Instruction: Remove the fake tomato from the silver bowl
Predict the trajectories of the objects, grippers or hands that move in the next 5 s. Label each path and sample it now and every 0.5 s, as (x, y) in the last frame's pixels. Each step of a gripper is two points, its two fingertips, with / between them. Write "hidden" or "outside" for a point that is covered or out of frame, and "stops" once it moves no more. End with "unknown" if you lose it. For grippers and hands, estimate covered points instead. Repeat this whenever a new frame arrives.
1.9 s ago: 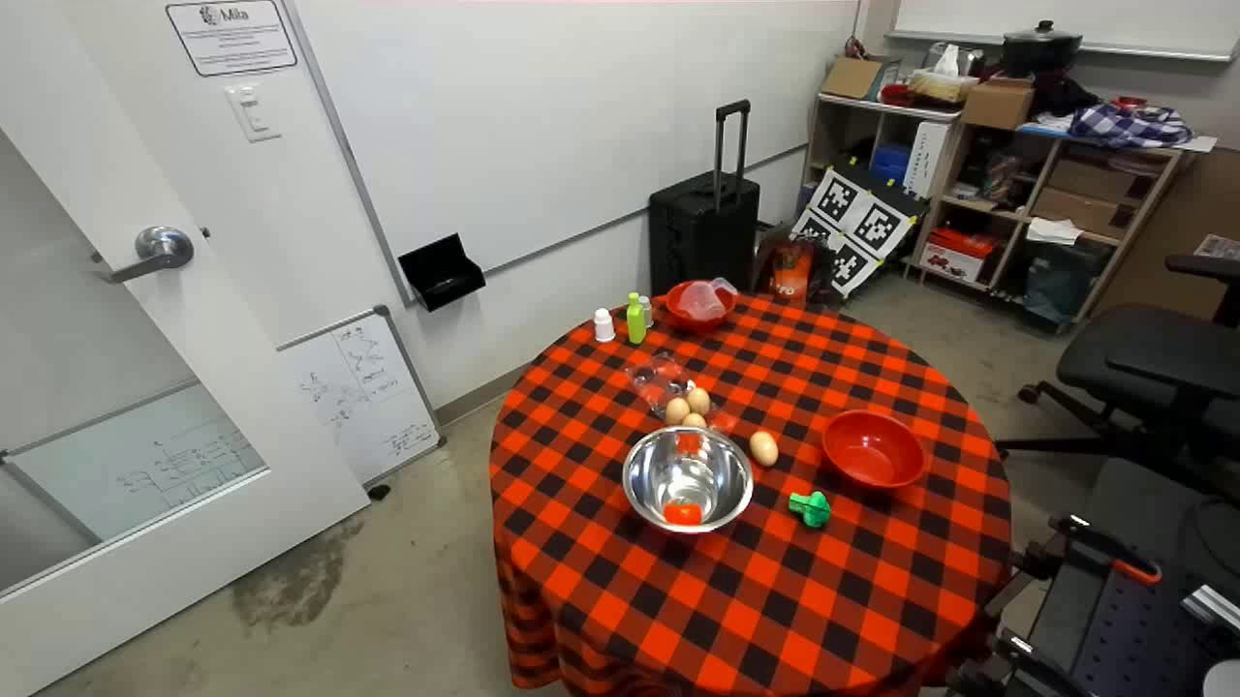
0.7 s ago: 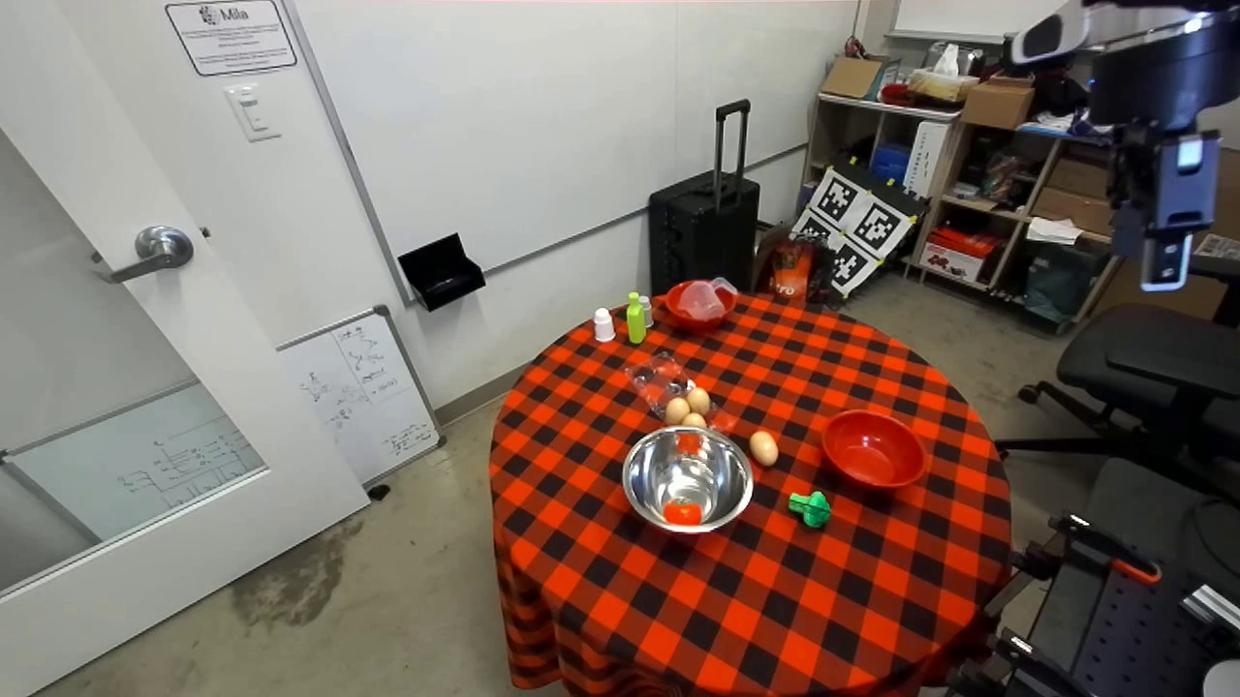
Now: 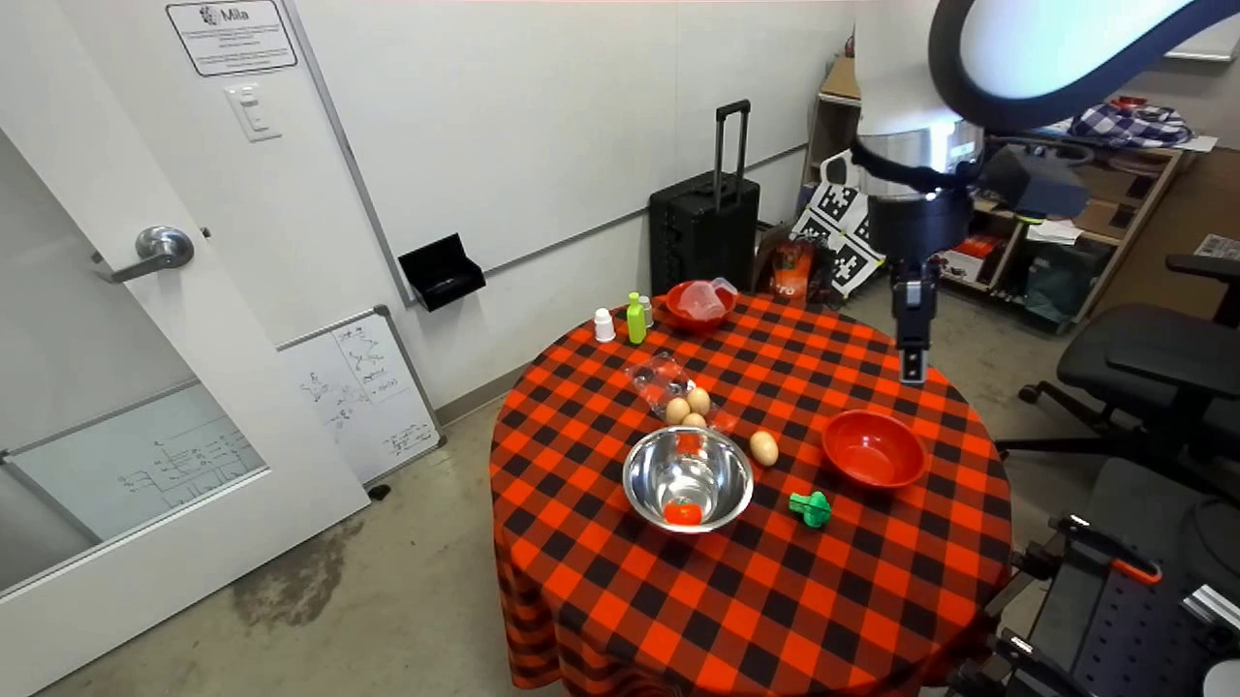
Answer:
gripper: (914, 332)/(912, 375) (810, 381)/(795, 430) (757, 398)/(736, 449) (726, 403)/(702, 448) (719, 423)/(688, 461) (714, 441)/(680, 476) (709, 457)/(673, 491) (707, 467)/(671, 501) (708, 473)/(672, 508) (711, 480)/(676, 515) (714, 481)/(679, 516)

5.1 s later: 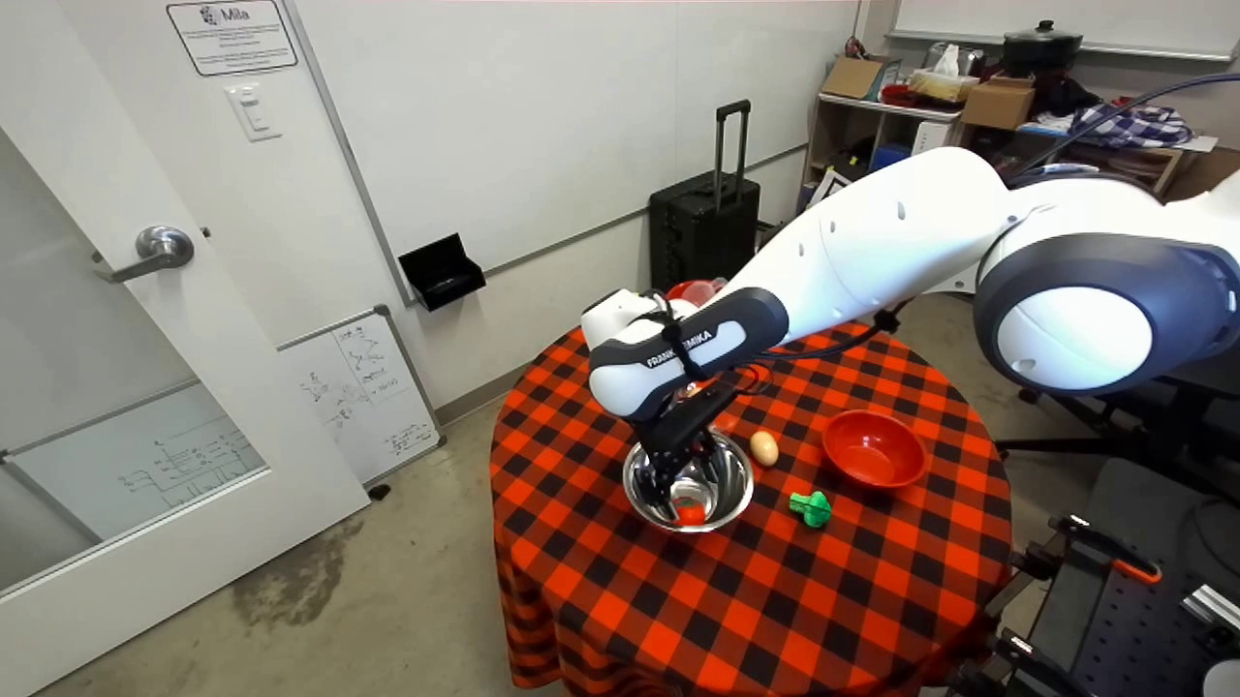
red fake tomato: (688, 517) (691, 515) (695, 508) (692, 504) (688, 472) (721, 465) (790, 497) (817, 529) (810, 548) (789, 557) (773, 558)
gripper: (714, 481)/(680, 516) (717, 484)/(683, 520) (715, 499)/(692, 525) (713, 497)/(690, 521) (694, 455)/(670, 478) (731, 447)/(707, 473) (812, 485)/(790, 515) (835, 512)/(816, 545) (825, 534)/(806, 567) (806, 545)/(788, 577) (787, 540)/(767, 578)

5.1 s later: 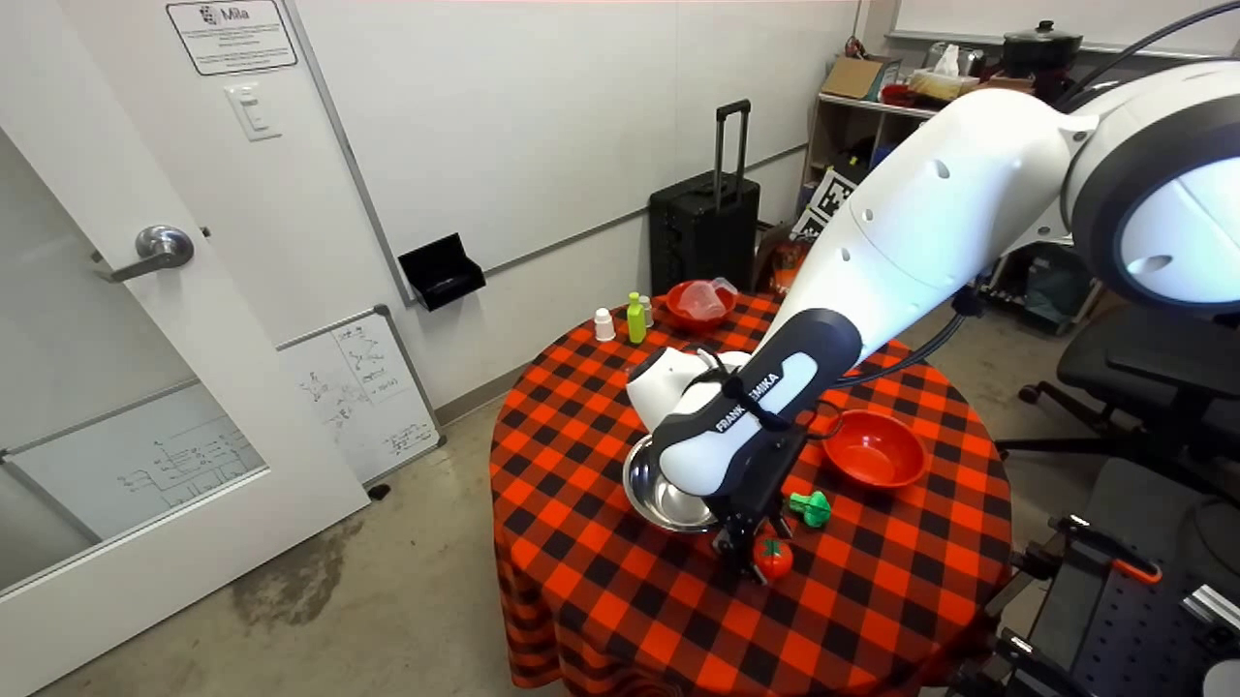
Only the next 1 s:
gripper: (786, 537)/(765, 578) (797, 517)/(771, 565) (813, 491)/(787, 540)

